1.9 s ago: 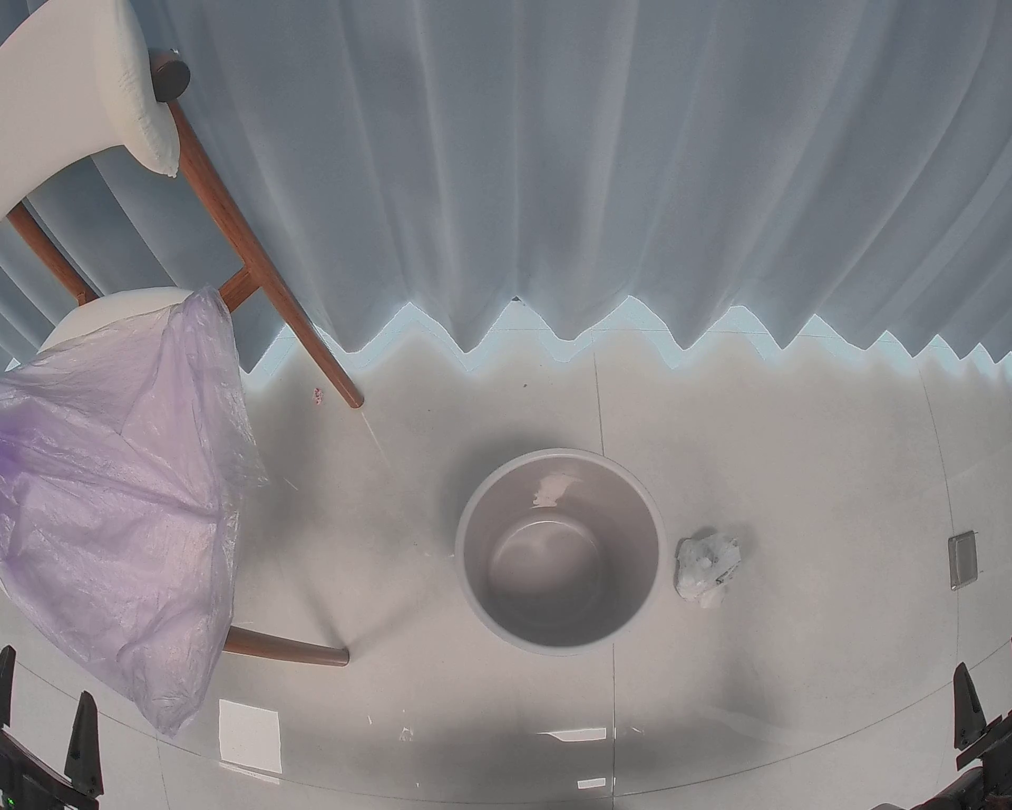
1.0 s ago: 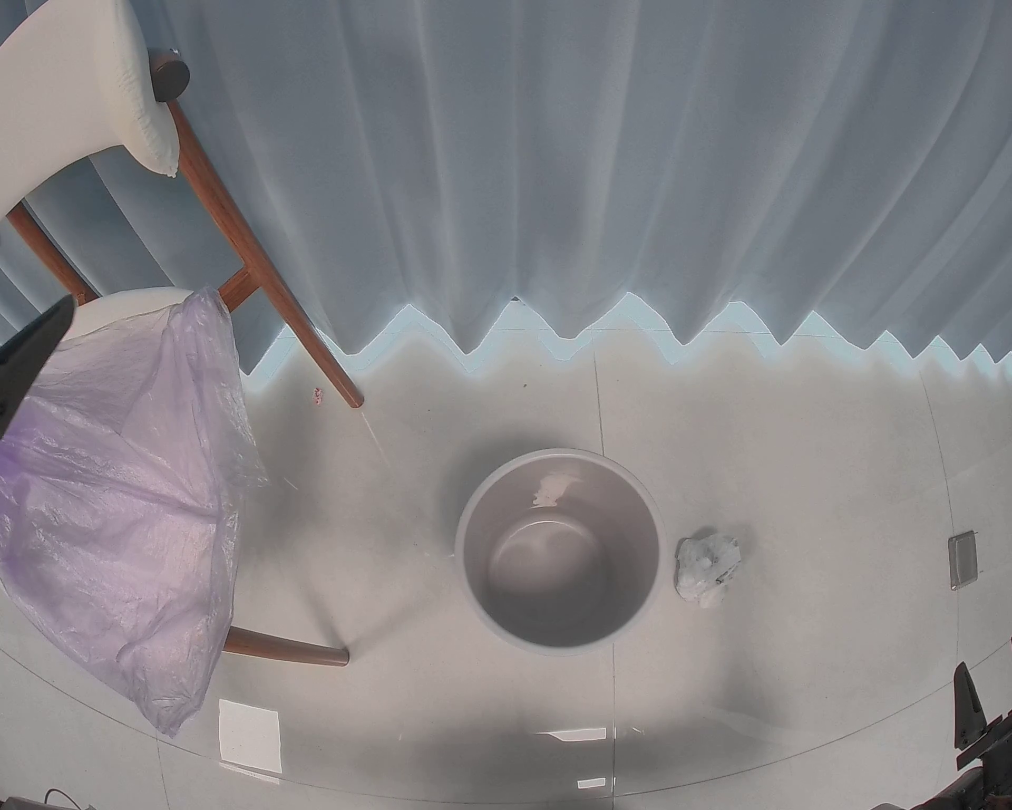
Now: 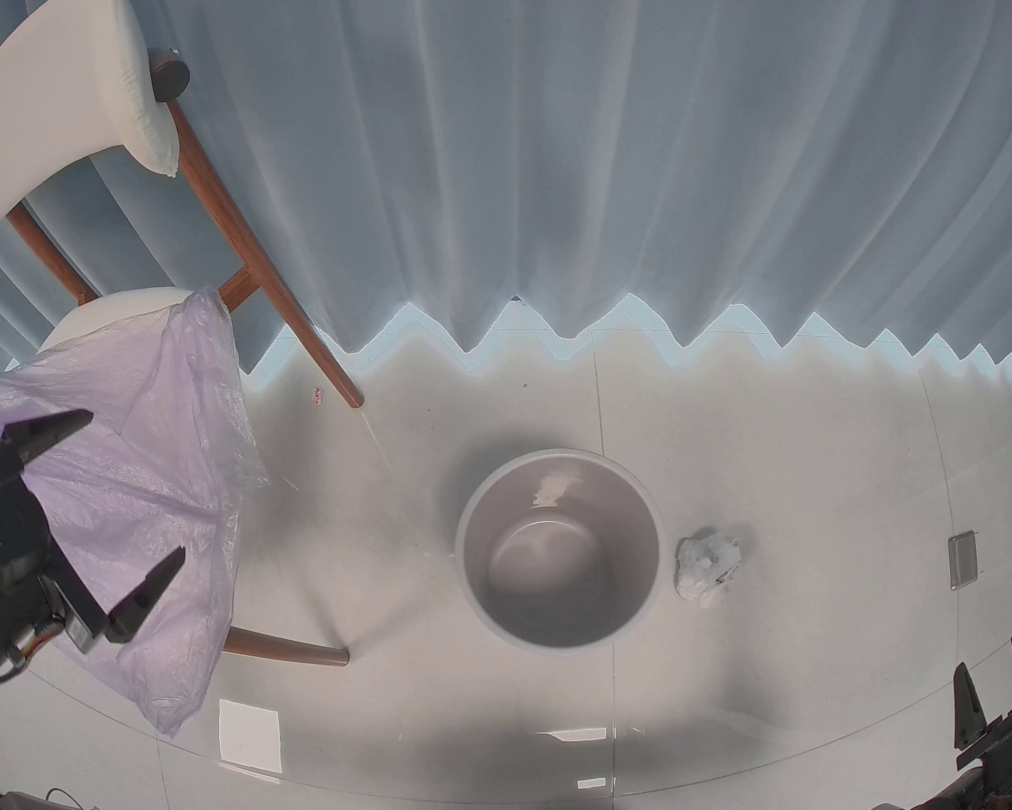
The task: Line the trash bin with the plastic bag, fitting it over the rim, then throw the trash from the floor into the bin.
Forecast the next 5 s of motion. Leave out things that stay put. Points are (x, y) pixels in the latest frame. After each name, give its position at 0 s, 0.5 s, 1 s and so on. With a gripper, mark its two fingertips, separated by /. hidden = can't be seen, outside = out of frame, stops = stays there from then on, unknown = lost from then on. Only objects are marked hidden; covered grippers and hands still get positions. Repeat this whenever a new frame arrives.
purple plastic bag: (123, 498) (123, 498) (123, 498) (123, 498) (123, 498) (123, 498) (127, 497) (148, 497) (186, 496) (240, 514) (285, 533)
robot's left gripper: (94, 424)/(179, 552) (131, 483)/(217, 597) (151, 515)/(242, 609) (136, 539)/(220, 626) (181, 537)/(262, 626) (171, 537)/(247, 622) (202, 568)/(207, 574) (246, 550)/(252, 556) (293, 549)/(301, 555) (385, 626)/(394, 633) (435, 651)/(444, 660)

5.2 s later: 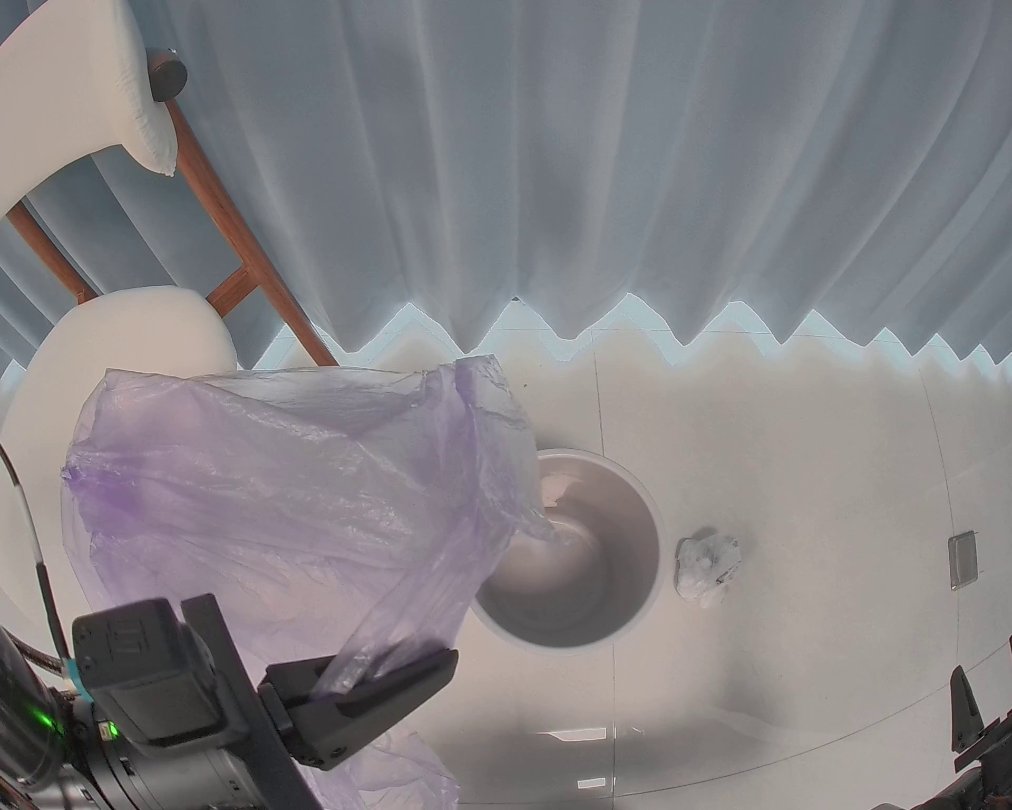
purple plastic bag: (297, 538) (256, 531) (224, 523) (234, 528) (293, 549) (385, 541) (451, 546) (511, 554) (571, 562) (557, 545) (540, 513)
robot's left gripper: (445, 655)/(454, 664) (353, 631)/(358, 641) (248, 566)/(249, 572) (282, 672)/(280, 681) (287, 652)/(276, 662) (505, 579)/(501, 583) (672, 552)/(673, 555) (724, 491)/(727, 491) (576, 530)/(577, 533) (471, 470)/(471, 471) (459, 470)/(461, 471)

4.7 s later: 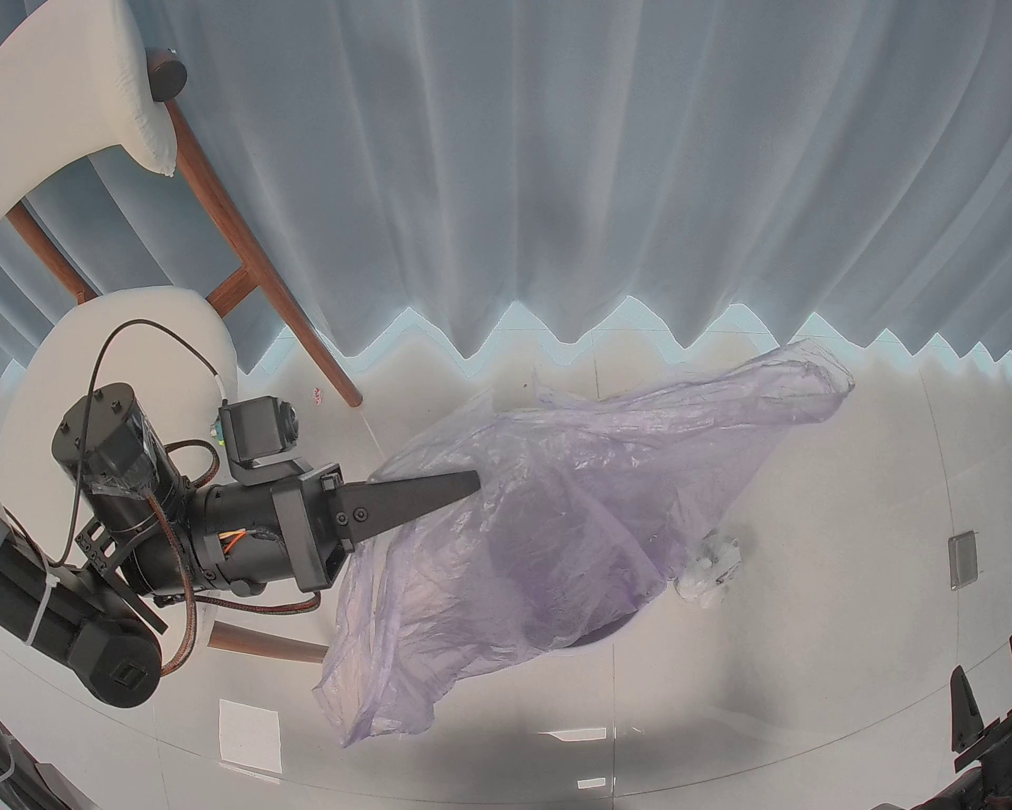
purple plastic bag: (547, 532) (536, 500) (492, 517) (485, 536) (507, 539) (533, 537) (548, 539) (555, 557) (565, 568) stops
robot's left gripper: (472, 482)/(472, 483) (441, 455)/(444, 457) (408, 459)/(410, 460) (445, 501)/(447, 503) (489, 480)/(492, 482) (517, 477)/(520, 479) (532, 494)/(535, 496) (555, 561)/(558, 565) (548, 627)/(552, 632) (552, 615)/(556, 621) (534, 648)/(537, 654)

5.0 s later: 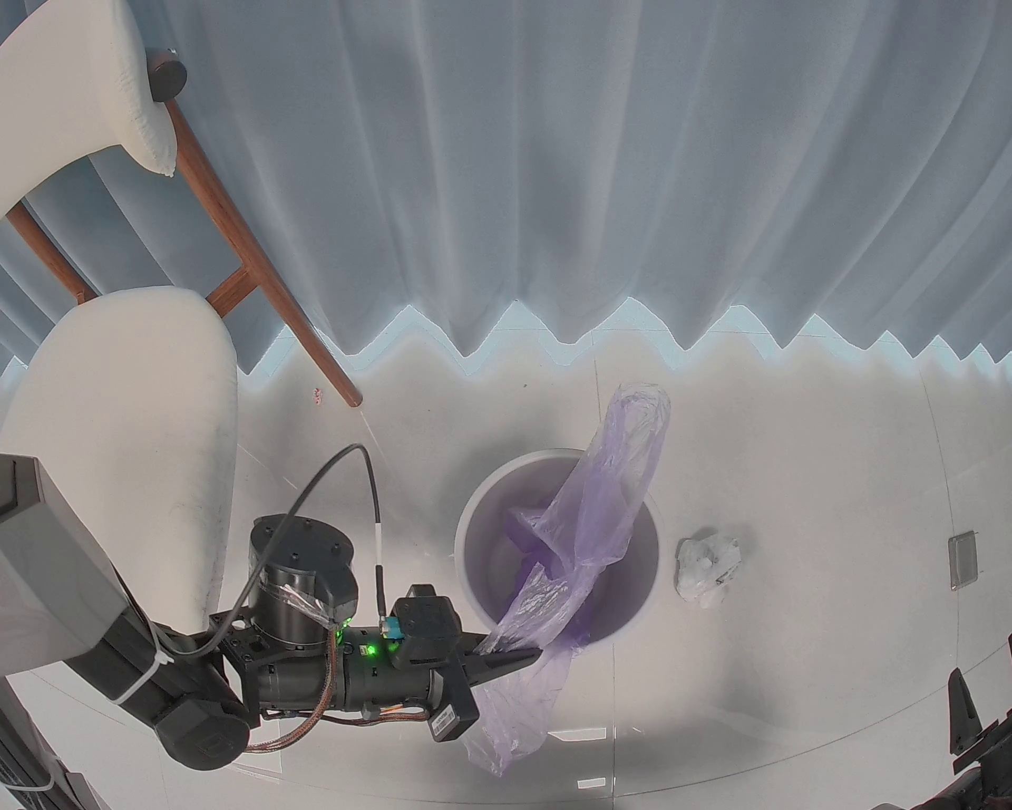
purple plastic bag: (568, 570) (559, 573) (562, 571) (582, 570) (595, 573) (599, 576) (603, 577) (609, 577) (610, 581) (606, 574) (601, 578)
robot's left gripper: (534, 648)/(537, 654) (513, 654)/(516, 660) (526, 652)/(530, 658) (564, 672)/(567, 677) (577, 687)/(580, 693) (575, 687)/(579, 692) (576, 687)/(579, 692) (577, 687)/(580, 693) (578, 692)/(582, 697) (529, 634)/(599, 720) (424, 608)/(501, 687)
robot's right gripper: (956, 674)/(1011, 641) (982, 649)/outside (957, 552)/(965, 577) (828, 499)/(856, 566) (742, 475)/(789, 528) (701, 481)/(755, 527) (683, 498)/(738, 540) (660, 509)/(715, 545) (676, 510)/(679, 513) (682, 480)/(685, 482) (686, 485)/(689, 487)

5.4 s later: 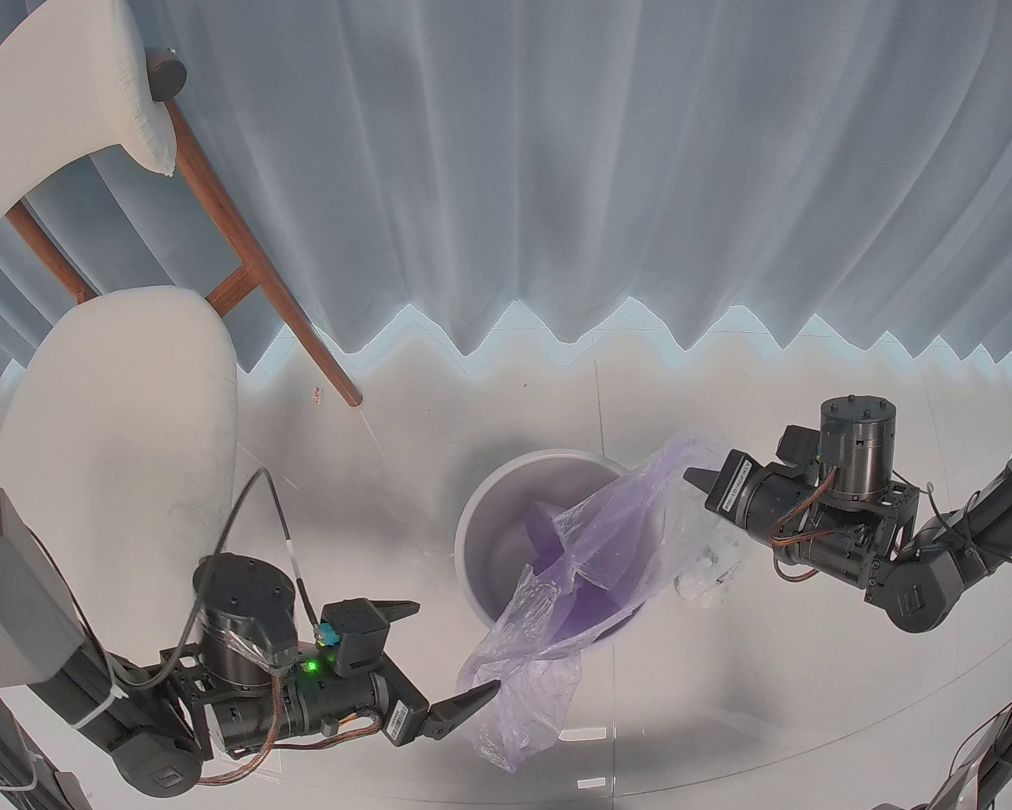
purple plastic bag: (598, 581) (595, 578) (606, 572) (600, 562) (590, 551) (579, 540) (580, 542) (569, 534) (547, 516) (546, 521) (543, 524)
robot's left gripper: (419, 611)/(494, 685) (413, 616)/(484, 681) (471, 616)/(529, 670) (485, 647)/(489, 650) (488, 588)/(492, 589) (491, 561)/(496, 562) (474, 537)/(479, 537) (459, 490)/(463, 490) (425, 501)/(429, 500) (431, 507)/(436, 507) (443, 506)/(447, 505)
robot's right gripper: (690, 478)/(694, 480) (700, 461)/(703, 463) (705, 451)/(709, 453) (702, 445)/(705, 448) (683, 422)/(686, 424) (682, 402)/(686, 404) (673, 447)/(676, 448) (670, 433)/(673, 434) (652, 395)/(671, 404) (650, 373)/(697, 440) (609, 403)/(661, 484)

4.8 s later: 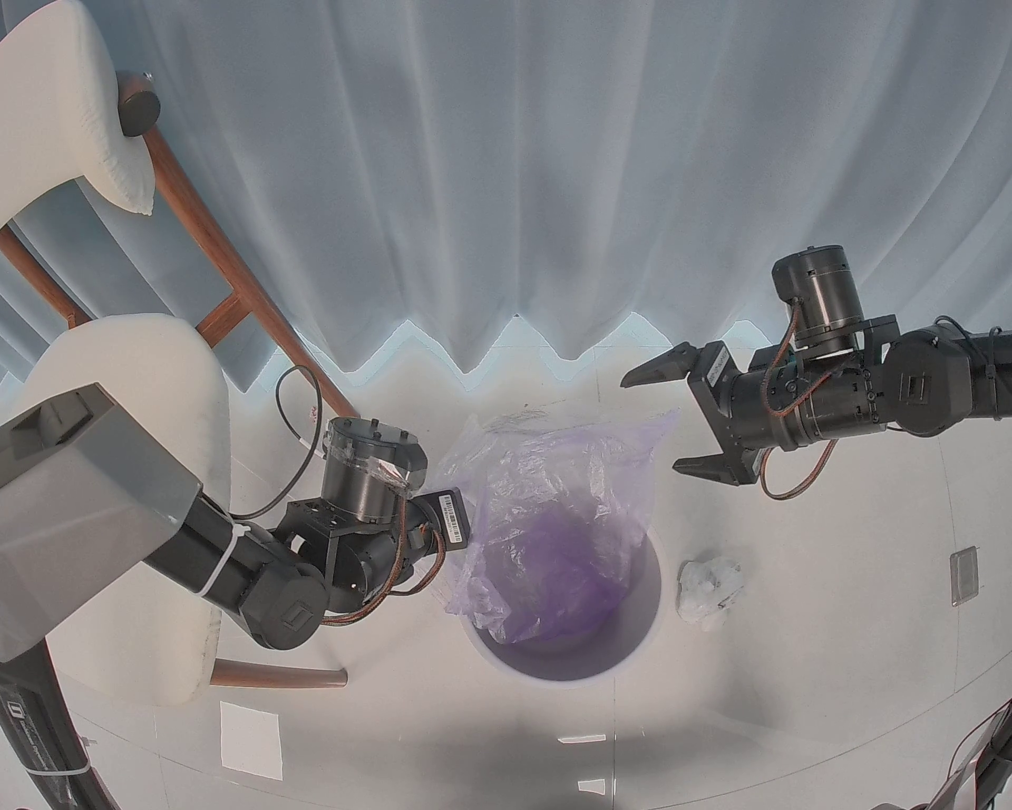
purple plastic bag: (544, 524) (542, 525) (539, 525) (550, 516) (560, 507) (566, 505) (570, 508) (569, 517) (565, 529) (561, 541) (561, 561)
robot's left gripper: (440, 507)/(445, 506) (442, 505)/(446, 504) (441, 501)/(446, 500) (434, 499)/(438, 498) (412, 505)/(416, 505) (398, 517)/(402, 517) (398, 552)/(402, 552) (423, 549)/(427, 549) (415, 559)/(419, 558) (409, 589)/(413, 588) (413, 632)/(417, 632)
robot's right gripper: (627, 390)/(678, 470) (588, 418)/(634, 491) (590, 488)/(593, 493) (691, 477)/(694, 480) (730, 461)/(732, 464) (735, 482)/(737, 485) (764, 464)/(766, 467) (740, 450)/(742, 452) (710, 498)/(713, 501) (704, 549)/(706, 552) (710, 584)/(713, 586)

